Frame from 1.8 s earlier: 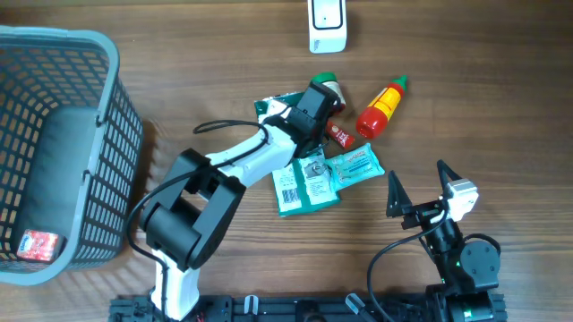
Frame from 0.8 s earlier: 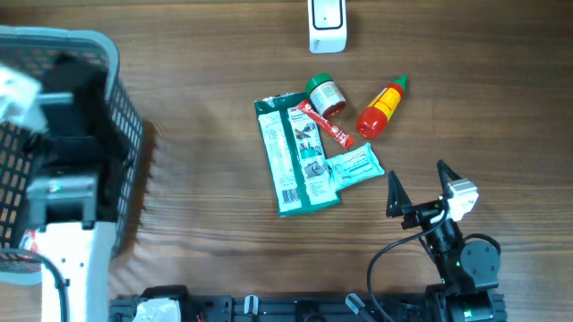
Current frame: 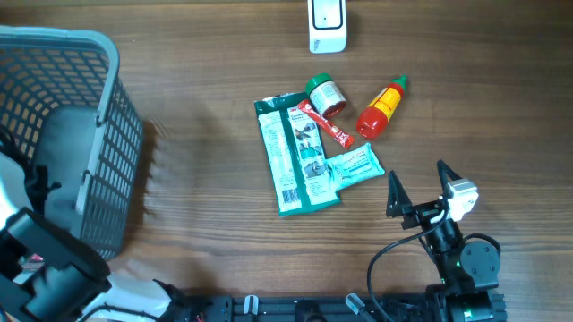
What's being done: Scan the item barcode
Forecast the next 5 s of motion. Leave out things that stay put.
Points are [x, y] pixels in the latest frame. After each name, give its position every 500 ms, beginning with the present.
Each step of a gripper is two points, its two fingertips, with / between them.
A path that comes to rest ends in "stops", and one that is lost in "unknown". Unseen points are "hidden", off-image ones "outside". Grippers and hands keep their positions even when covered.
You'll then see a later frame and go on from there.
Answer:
small red and white packet: [39, 245] [39, 245] [45, 229] [37, 127] [173, 112] [323, 133] [376, 181] [387, 195] stops
robot's left gripper: [31, 236]/[34, 196] [44, 245]/[52, 210] [47, 234]/[47, 234] [12, 125]/[12, 125] [183, 106]/[184, 106] [324, 131]/[324, 131] [374, 172]/[380, 170] [300, 120]/[310, 117] [121, 29]/[154, 18] [79, 48]/[148, 41] outside/[56, 170]
robot's right gripper: [391, 172]/[436, 161] [391, 172]/[436, 161] [391, 172]/[436, 161] [391, 172]/[436, 161] [391, 172]/[436, 161] [391, 172]/[436, 161] [391, 172]/[436, 161] [391, 172]/[436, 161] [391, 172]/[436, 161] [390, 172]/[429, 163] [378, 183]/[384, 182]

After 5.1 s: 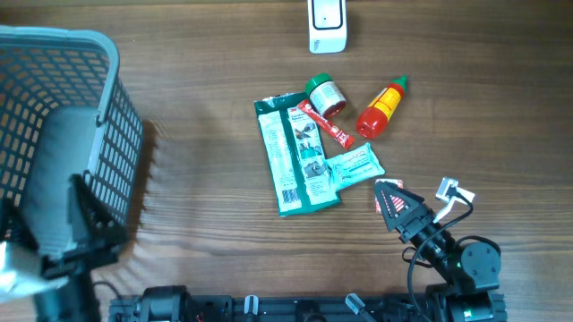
small red and white packet: [388, 196] [388, 196] [388, 196] [388, 196] [387, 195] [387, 194] [373, 202] [350, 214] [333, 224] [336, 148] [339, 71]
robot's left gripper: [5, 193]/[74, 171] [64, 189]/[130, 177] [70, 190]/[135, 178] [111, 232]/[166, 218] stops
robot's right gripper: [376, 185]/[383, 183] [382, 165]/[404, 187] [376, 172]/[402, 201] [386, 174]/[415, 204] [385, 185]/[403, 209] [394, 195]/[400, 225] [386, 197]/[386, 198] [341, 220]/[341, 222] [340, 228]/[341, 230] [364, 141]/[365, 142] [372, 54]/[373, 55]

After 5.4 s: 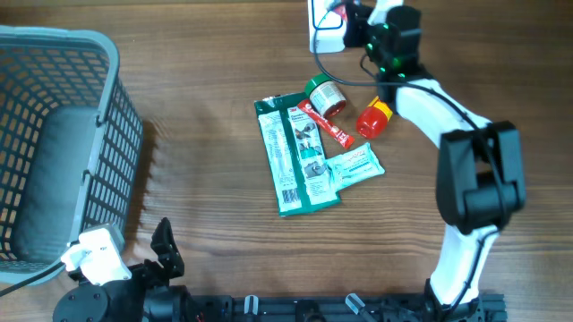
red sauce bottle with yellow label: [381, 108] [381, 108] [381, 108] [381, 108] [381, 108] [381, 108] [381, 108] [381, 108] [381, 109] [381, 112] [372, 94]
robot's right gripper: [349, 3]/[350, 3] outside [348, 1]/[350, 1] [521, 15]/[522, 16] outside outside [496, 54]/[505, 88] [363, 82]/[392, 104] [359, 104]/[392, 119] [365, 116]/[385, 124] [360, 104]/[381, 106]

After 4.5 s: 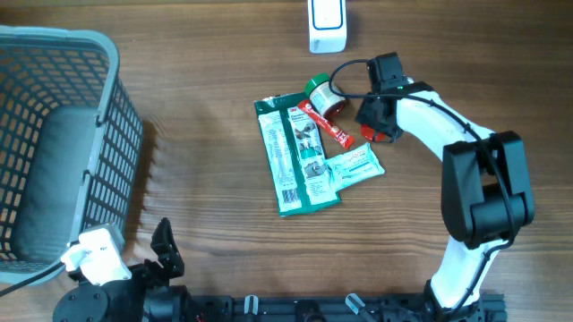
red sauce bottle with yellow label: [381, 112] [372, 94] [362, 77] [353, 59] [351, 14] [351, 4] [351, 2] hidden hidden [555, 113] [561, 116]
robot's right gripper: [365, 116]/[385, 124] [360, 104]/[381, 106] [339, 119]/[346, 111] [348, 85]/[364, 71] [349, 25]/[371, 5] [357, 26]/[369, 8] [349, 3]/outside [453, 20]/[473, 4] [571, 115]/outside [551, 92]/outside [432, 32]/[464, 56]

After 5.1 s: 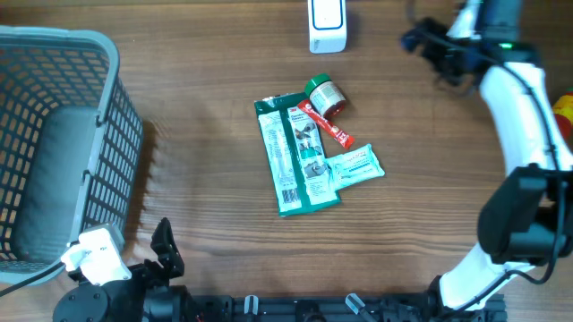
small jar with green lid: [326, 95] [326, 95] hidden [333, 95] [340, 93] [342, 89] stops
robot's right gripper: [394, 40]/[425, 62] [293, 92]/[333, 88] [319, 98]/[347, 80] [323, 107]/[348, 94] [333, 103]/[359, 100] [343, 106]/[379, 112] [354, 103]/[391, 109] [352, 55]/[385, 79] [306, 55]/[325, 66] [327, 72]/[345, 83] [352, 98]/[371, 110]

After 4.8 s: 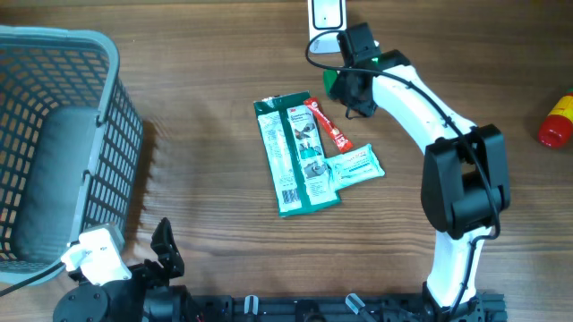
small jar with green lid: [344, 85] [346, 90] [349, 95] [354, 100] [368, 111] [358, 110] [363, 112] [363, 110] [363, 108] [358, 105] [351, 102]
robot's right gripper: [342, 94]/[361, 105] [346, 81]/[359, 91] [341, 52]/[341, 53] [346, 82]/[347, 82] [351, 98]/[351, 98] [352, 95]/[383, 110] [346, 108]/[385, 118] [350, 112]/[383, 122] [346, 121]/[371, 124] [341, 109]/[373, 123] [355, 112]/[377, 123]

